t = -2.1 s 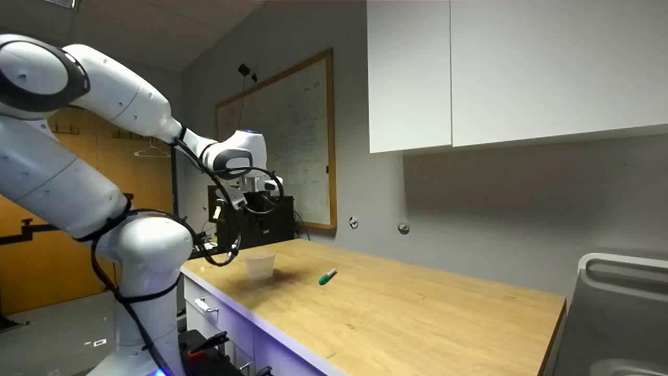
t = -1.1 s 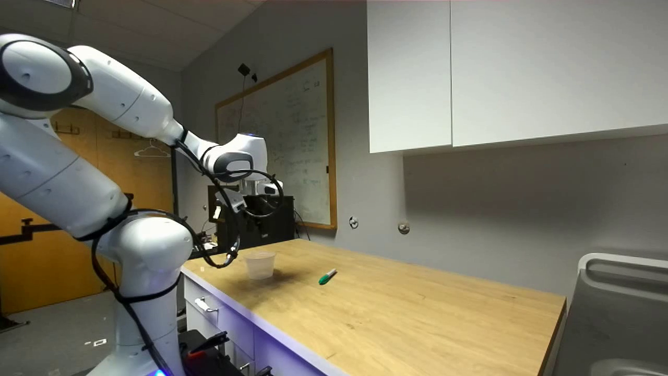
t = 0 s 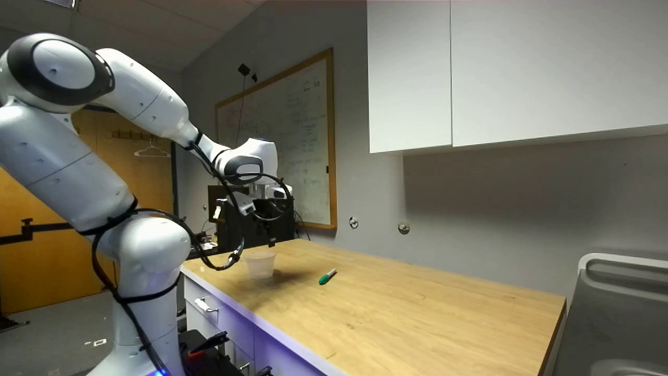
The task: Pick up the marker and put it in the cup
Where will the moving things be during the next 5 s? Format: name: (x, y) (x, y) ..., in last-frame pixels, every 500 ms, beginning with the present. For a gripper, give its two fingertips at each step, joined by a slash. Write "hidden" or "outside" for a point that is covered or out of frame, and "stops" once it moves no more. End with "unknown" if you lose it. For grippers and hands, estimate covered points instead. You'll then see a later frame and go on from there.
green-capped marker: (328, 277) (328, 277) (328, 277) (328, 277) (328, 277) (328, 277) (330, 276) (326, 263) (316, 252) (305, 240) (293, 235)
gripper: (271, 245)/(260, 234) (294, 247)/(284, 237) (318, 254)/(304, 246) (327, 266)/(309, 258) (336, 276)/(317, 268) (338, 280)/(322, 274) (335, 279)/(330, 278) (328, 265)/(325, 263) (315, 244)/(315, 242) (305, 237)/(305, 235) (294, 237)/(295, 235)

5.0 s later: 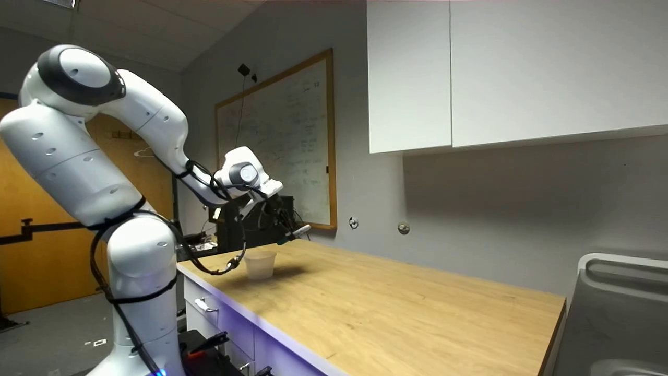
green-capped marker: (293, 235) (279, 238) (270, 245) (274, 262) (278, 278) (281, 288) stops
gripper: (294, 237)/(295, 235) (279, 240)/(280, 238) (271, 248)/(271, 246) (268, 248)/(271, 244) (270, 246)/(273, 240) (273, 245)/(274, 237) (276, 257)/(276, 250) (280, 272)/(282, 265) (279, 284)/(282, 277) (282, 290)/(285, 285) (285, 287)/(285, 285)

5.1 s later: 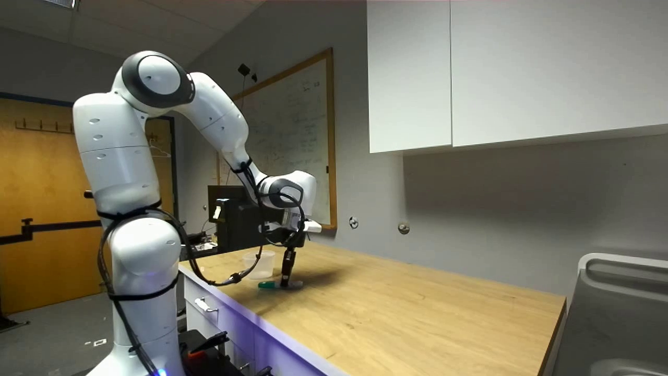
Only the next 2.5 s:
green-capped marker: (281, 285) (285, 263) (292, 243) (284, 240) (276, 244) (268, 257)
gripper: (285, 286)/(285, 284) (289, 264)/(290, 262) (297, 241)/(297, 240) (289, 237)/(289, 235) (279, 238)/(279, 237) (274, 247)/(274, 246)

